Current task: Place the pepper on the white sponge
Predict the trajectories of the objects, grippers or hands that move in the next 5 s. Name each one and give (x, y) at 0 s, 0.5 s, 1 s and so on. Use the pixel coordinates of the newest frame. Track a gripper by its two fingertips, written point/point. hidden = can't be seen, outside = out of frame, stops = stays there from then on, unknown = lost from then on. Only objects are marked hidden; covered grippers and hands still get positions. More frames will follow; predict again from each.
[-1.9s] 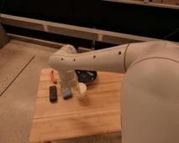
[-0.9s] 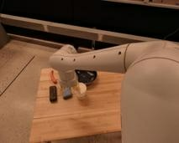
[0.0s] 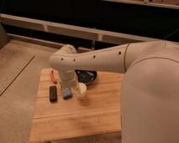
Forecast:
robot's right gripper: (62, 94)/(80, 93) (61, 87)/(78, 84) (57, 77)/(73, 72) (57, 76)/(73, 71) (58, 72)/(72, 65) (53, 69)/(66, 63) (48, 70)/(60, 63) (48, 71)/(59, 64) (43, 80)/(53, 72) (45, 80)/(55, 72) (47, 82)/(57, 76)

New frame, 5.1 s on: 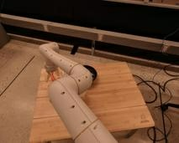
red chili pepper: (53, 77) (53, 78) (51, 74) (50, 73) stops
robot's right gripper: (48, 83)/(58, 77) (52, 82)/(55, 81) (52, 78)/(53, 77) (49, 77)/(50, 76) stops

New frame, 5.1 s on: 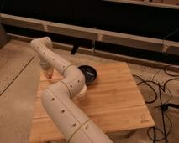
red chili pepper: (49, 73) (49, 73) (49, 73) (48, 72) (40, 68) (36, 68) (40, 77) (48, 89) (54, 93) (60, 95) (61, 95)
robot's right gripper: (50, 77)/(51, 77) (50, 77)/(51, 77) (50, 77)/(51, 77) (49, 76)/(50, 76) (40, 71)/(41, 70) (37, 73)/(38, 72) (41, 82)/(42, 81) (50, 93)/(51, 93) (52, 96)/(54, 95) (62, 99)/(63, 98) (63, 97)/(64, 97)

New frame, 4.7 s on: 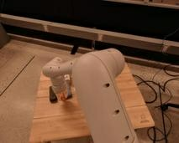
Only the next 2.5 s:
red chili pepper: (62, 95) (61, 95) (66, 92) (68, 91) (66, 92) (65, 92)
robot's right gripper: (63, 98)/(64, 98) (63, 97)/(64, 96) (66, 97)/(68, 96) (69, 94)/(70, 93) (62, 97)/(71, 92) (58, 99)/(74, 91)

